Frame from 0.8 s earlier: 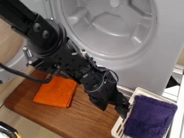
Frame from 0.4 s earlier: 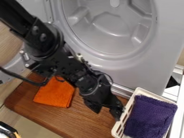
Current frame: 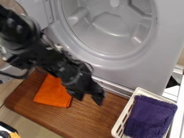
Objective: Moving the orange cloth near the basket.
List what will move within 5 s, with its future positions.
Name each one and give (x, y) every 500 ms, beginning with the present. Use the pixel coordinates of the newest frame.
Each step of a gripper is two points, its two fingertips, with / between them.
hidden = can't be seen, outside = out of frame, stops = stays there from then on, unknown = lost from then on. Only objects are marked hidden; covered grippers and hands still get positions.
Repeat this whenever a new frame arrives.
orange cloth: (56, 91) (56, 91) (56, 91) (55, 91) (55, 91) (66, 96) (83, 104) (101, 112) (105, 114) stops
black robot gripper: (80, 101)/(100, 105) (61, 90)/(80, 93) (49, 86)/(67, 88) (47, 91)/(65, 93) (45, 96)/(62, 97) (54, 102)/(72, 105) (72, 110)/(91, 114) (90, 117)/(109, 124) (95, 111)/(115, 117) (97, 102)/(118, 107) (98, 99)/(119, 105)

